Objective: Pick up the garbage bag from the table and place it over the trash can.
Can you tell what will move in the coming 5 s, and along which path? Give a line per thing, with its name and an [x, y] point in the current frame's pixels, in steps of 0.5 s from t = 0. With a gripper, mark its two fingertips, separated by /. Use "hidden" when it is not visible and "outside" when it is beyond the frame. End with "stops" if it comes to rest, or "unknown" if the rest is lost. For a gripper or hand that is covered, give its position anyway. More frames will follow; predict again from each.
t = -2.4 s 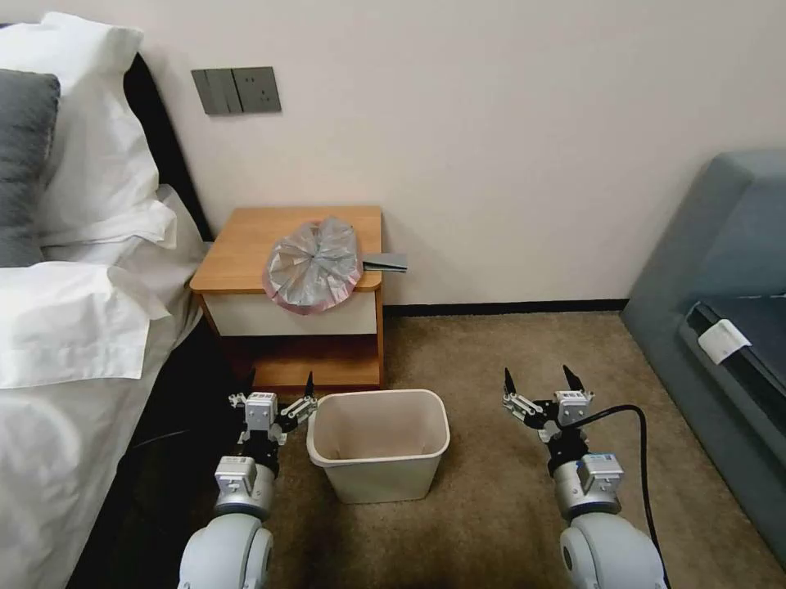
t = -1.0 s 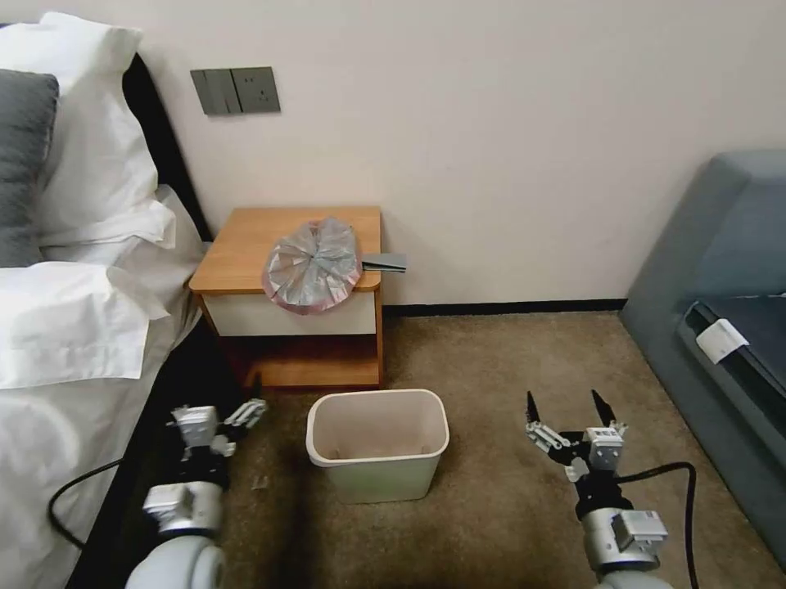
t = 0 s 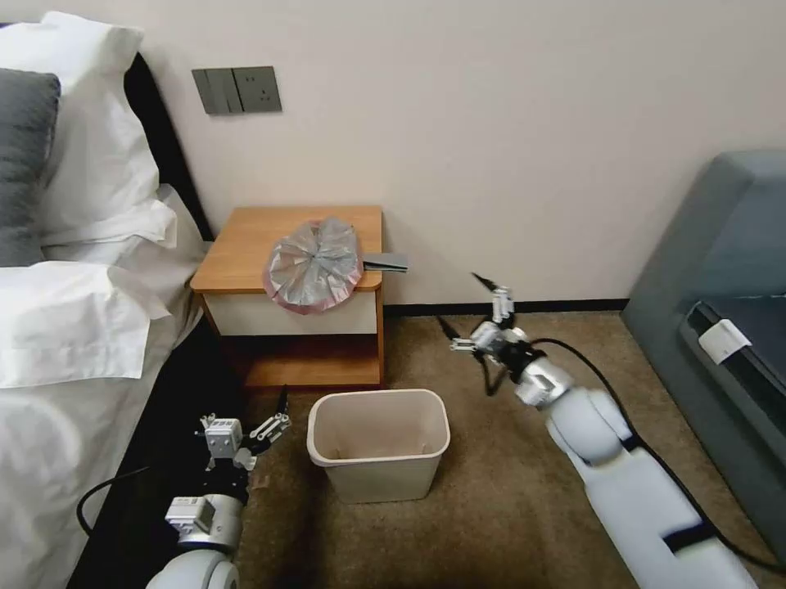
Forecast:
gray garbage bag with pink rim: [319, 265] [319, 265] [319, 267] [319, 270] [319, 273] [316, 301] [314, 366] [319, 431] [317, 431] [325, 427] [328, 427]
robot's left gripper: [231, 387]/[286, 386] [227, 393]/[283, 391] [223, 397]/[278, 393] [223, 397]/[278, 393] [218, 397]/[273, 392] [202, 381]/[261, 373] [200, 373]/[259, 365] [210, 377]/[269, 370] [216, 377]/[274, 370] [219, 372]/[276, 366] [300, 387]/[348, 384]
robot's right gripper: [483, 277]/[445, 317] [416, 249]/[403, 291] [394, 247]/[389, 279] [392, 258]/[391, 267] [392, 257]/[392, 258] [393, 297]/[392, 297] [391, 382]/[391, 382] [395, 410]/[395, 411] [403, 393]/[397, 410] [466, 387]/[451, 435] [489, 372]/[459, 422]

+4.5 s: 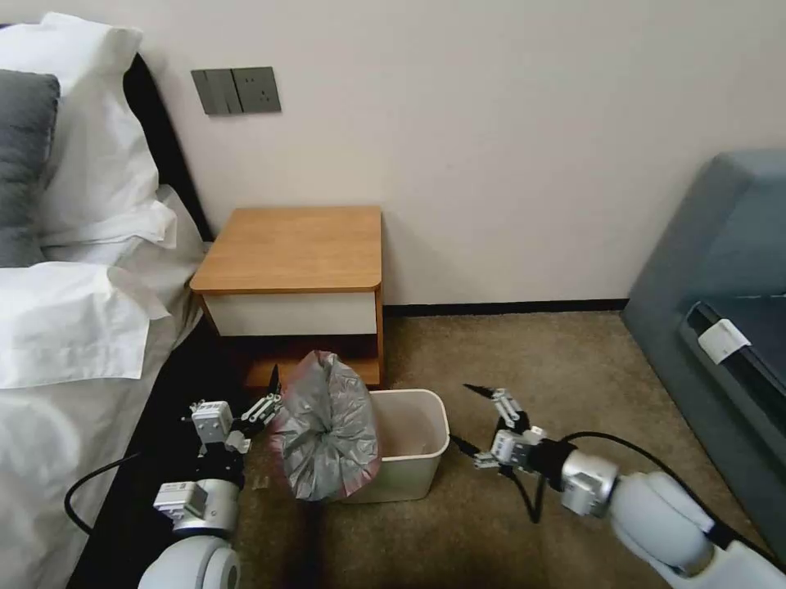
gray garbage bag with pink rim: [325, 427] [328, 427] [333, 429] [334, 431] [334, 433] [333, 434] [334, 433] [336, 433] [336, 436] [322, 418] [320, 405]
cream plastic trash can: [378, 444] [378, 444] [378, 444] [378, 444] [378, 444] [378, 444] [378, 444] [378, 444] [382, 447] [370, 420] [373, 409]
robot's left gripper: [219, 372]/[276, 366] [300, 387]/[348, 384] [285, 418]/[332, 408] [290, 426]/[333, 413] [301, 416]/[328, 407] [286, 419]/[321, 408] [294, 415]/[337, 403] [302, 419]/[330, 410] [321, 419]/[326, 418] [303, 401]/[307, 400] [291, 364]/[296, 363]
robot's right gripper: [466, 387]/[451, 435] [489, 372]/[459, 422] [485, 379]/[455, 428] [491, 379]/[460, 427] [495, 376]/[463, 423] [496, 377]/[465, 425] [494, 382]/[463, 427] [498, 383]/[467, 427] [499, 379]/[467, 425] [488, 363]/[447, 406] [410, 362]/[359, 385]

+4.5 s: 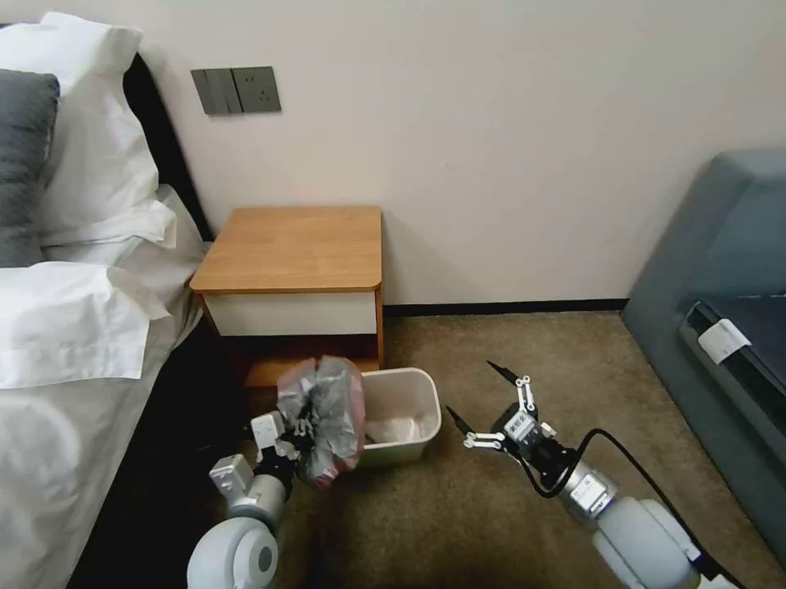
gray garbage bag with pink rim: [322, 418] [320, 405] [318, 391] [317, 380] [318, 380] [321, 381] [329, 381] [342, 377] [355, 373] stops
cream plastic trash can: [370, 420] [373, 409] [376, 398] [378, 389] [377, 388] [375, 388] stops
robot's left gripper: [303, 401]/[307, 400] [291, 364]/[296, 363] [296, 360]/[301, 360] [296, 358]/[300, 358] [296, 357]/[301, 357] [295, 360]/[300, 360] [293, 363]/[298, 363] [290, 361]/[295, 361] [287, 358]/[291, 358] [278, 354]/[282, 354] [289, 358]/[294, 358]
robot's right gripper: [488, 363]/[447, 406] [410, 362]/[359, 385] [388, 363]/[341, 374] [369, 360]/[333, 367] [352, 360]/[343, 362] [351, 356]/[351, 356] [395, 322]/[395, 322] [442, 317]/[441, 317] [453, 336]/[443, 340] [455, 335]/[419, 358] [488, 306]/[442, 337]

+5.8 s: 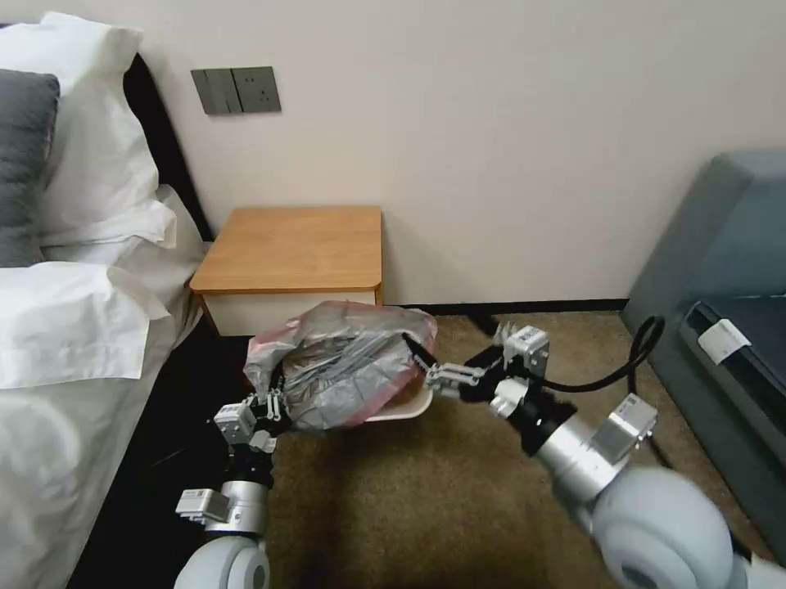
cream plastic trash can: [357, 374] [353, 366] [354, 365] [357, 367] [353, 365] [348, 363] [344, 362] [342, 362] [341, 363] [342, 365] [347, 370]
robot's left gripper: [273, 359]/[277, 358] [266, 350]/[270, 349] [271, 351]/[275, 350] [273, 354]/[277, 353] [273, 353]/[277, 352] [262, 351]/[266, 350] [261, 349]/[264, 348] [255, 348]/[259, 346] [251, 353]/[255, 351] [260, 356]/[264, 354] [263, 357]/[267, 356]
robot's right gripper: [460, 316]/[405, 340] [419, 380]/[370, 380] [409, 373]/[365, 373] [390, 367]/[373, 368] [382, 369]/[382, 369] [392, 393]/[391, 393] [402, 416]/[402, 416] [411, 416]/[410, 416] [440, 395]/[410, 411] [465, 328]/[413, 365] [443, 332]/[417, 350]

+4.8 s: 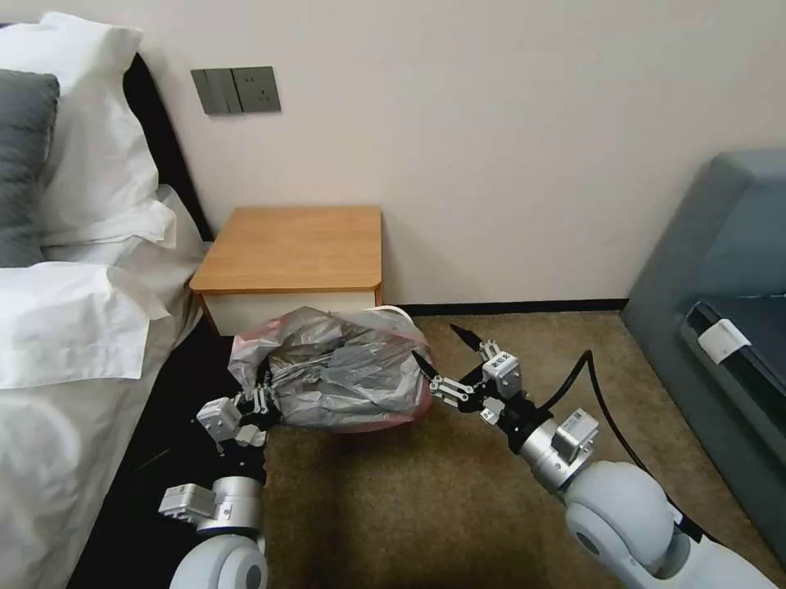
gray garbage bag with pink rim: [333, 369] [340, 375] [351, 369] [362, 363] [365, 362] [377, 362] [356, 337] [372, 371] [388, 404] [397, 417] [396, 414]
cream plastic trash can: [344, 368] [351, 373] [362, 373] [373, 373] [376, 363] [387, 364] [366, 341] [379, 376] [393, 412] [400, 424] [399, 422]
robot's left gripper: [260, 357]/[264, 355] [266, 360]/[270, 358] [274, 363]/[278, 362] [287, 355]/[291, 355] [288, 348]/[291, 347] [293, 345]/[296, 344] [276, 334]/[279, 333] [288, 357]/[292, 356] [314, 372]/[319, 373] [327, 370]/[332, 372] [325, 369]/[330, 370]
robot's right gripper: [454, 329]/[416, 355] [433, 336]/[422, 343] [431, 329]/[431, 330] [449, 321]/[449, 321] [454, 323]/[454, 323] [459, 323]/[459, 323] [452, 330]/[452, 330] [493, 296]/[468, 314] [436, 311]/[405, 374] [413, 327]/[395, 390] [387, 349]/[381, 376]

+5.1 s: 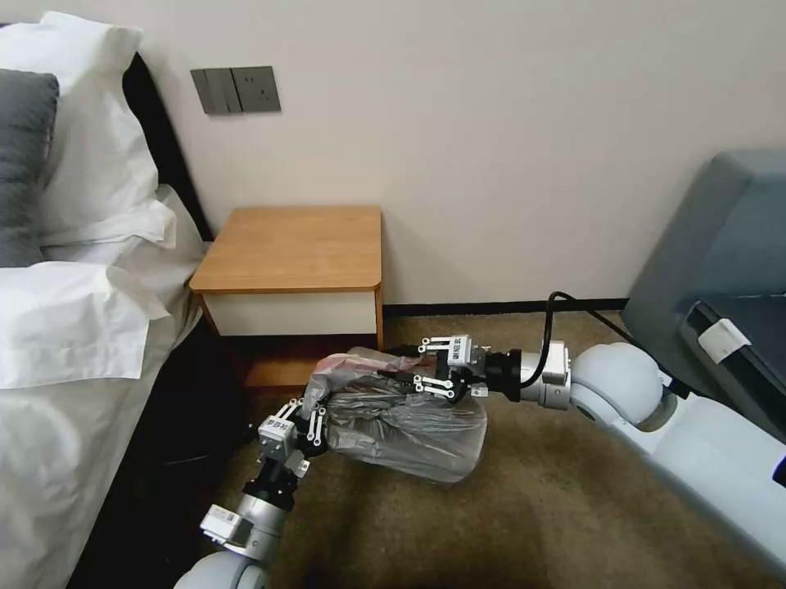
gray garbage bag with pink rim: [395, 414] [399, 415] [400, 412] [401, 409] [371, 398] [331, 379] [317, 377] [331, 395] [352, 411] [363, 415] [365, 415]
cream plastic trash can: [399, 422] [403, 422] [405, 419] [406, 415] [376, 403] [335, 383] [322, 381] [336, 398] [358, 414] [369, 418] [371, 417]
robot's left gripper: [326, 368]/[330, 370] [331, 370]/[336, 371] [344, 374]/[349, 376] [330, 360]/[335, 362] [298, 368]/[302, 369] [252, 378]/[256, 376] [246, 392]/[250, 389] [258, 386]/[262, 384] [292, 380]/[297, 381] [306, 378]/[311, 379] [307, 375]/[311, 376]
robot's right gripper: [386, 352]/[383, 372] [379, 360]/[379, 360] [374, 345]/[374, 345] [383, 330]/[383, 332] [404, 288]/[388, 319] [443, 317]/[385, 346] [455, 332]/[397, 354] [420, 330]/[388, 353] [397, 387]/[397, 387] [379, 401]/[379, 401] [350, 403]/[350, 403]

